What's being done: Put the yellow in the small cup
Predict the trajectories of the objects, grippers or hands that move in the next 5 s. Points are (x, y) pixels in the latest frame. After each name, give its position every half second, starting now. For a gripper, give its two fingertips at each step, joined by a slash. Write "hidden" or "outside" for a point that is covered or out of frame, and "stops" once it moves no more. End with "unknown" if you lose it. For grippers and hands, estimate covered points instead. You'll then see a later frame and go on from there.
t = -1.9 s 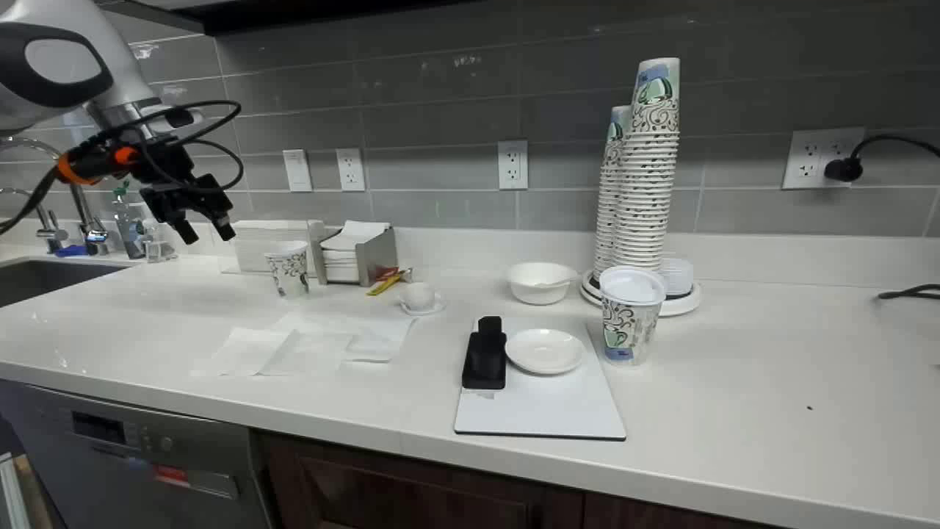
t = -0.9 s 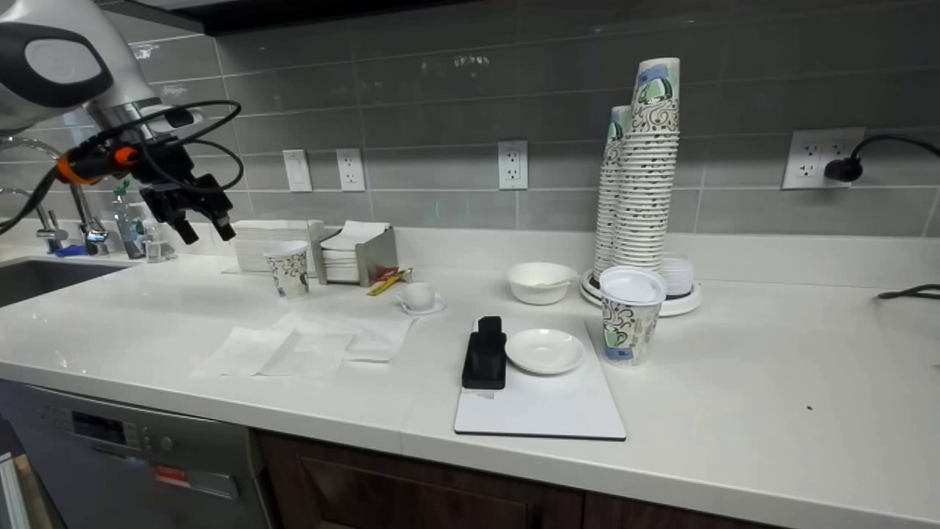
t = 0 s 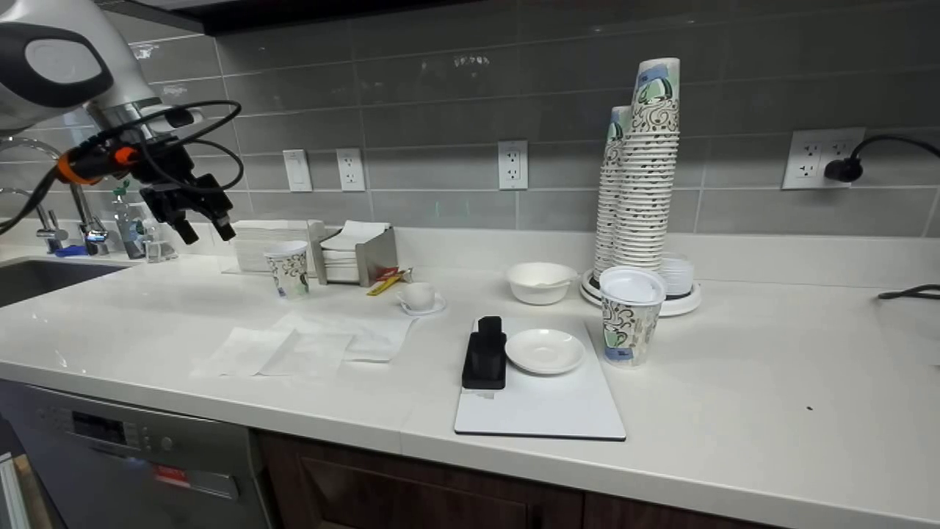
gripper: (230, 238)/(196, 241) (256, 216)/(223, 217) (312, 194)/(277, 194) (356, 198)/(319, 189) (387, 243)/(356, 227) (389, 244)/(359, 228) (396, 258)/(368, 239) (408, 282)/(381, 261) (408, 293)/(381, 273) (407, 293)/(384, 279) (401, 293)/(389, 286)

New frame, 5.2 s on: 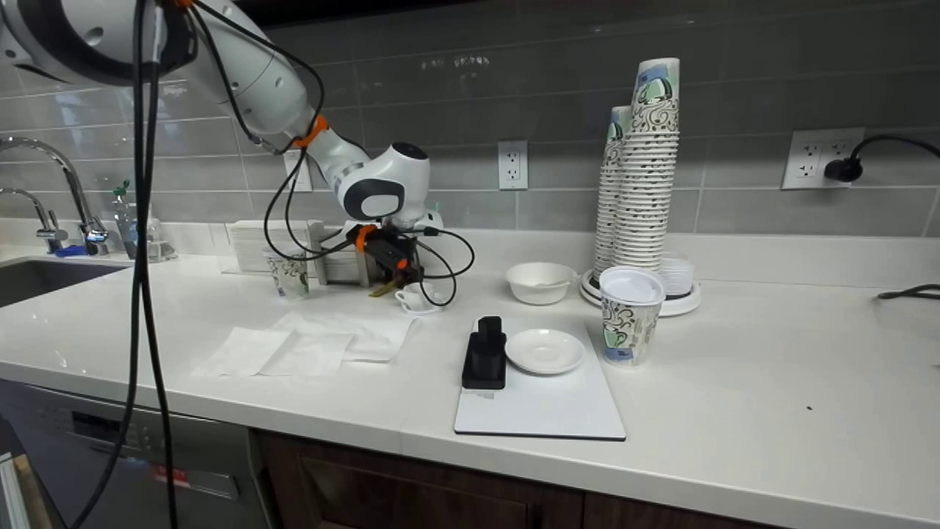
yellow packet: (386, 284) (388, 282) (388, 281) (395, 257) (404, 229) (425, 207) (452, 212) (455, 249) (451, 253) (445, 264) (434, 273)
gripper: (401, 294)/(389, 286) (393, 288)/(390, 286) (394, 284)/(391, 282) (391, 264)/(391, 264) (405, 235)/(404, 235) (431, 196)/(431, 196) (461, 195)/(460, 195) (462, 240)/(462, 240) (457, 246)/(456, 246) (452, 256)/(452, 256) (439, 265)/(439, 264)

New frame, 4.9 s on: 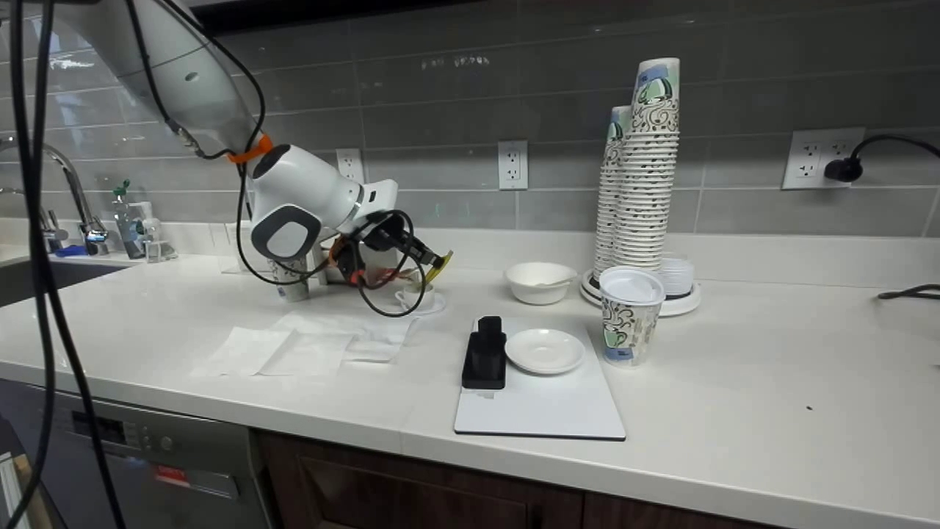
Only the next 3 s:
gripper: (440, 263)/(440, 263) (440, 266)/(440, 266) (439, 271)/(438, 271) (437, 277)/(433, 273) (427, 284)/(415, 272) (409, 267)/(391, 257) (384, 274)/(368, 271)

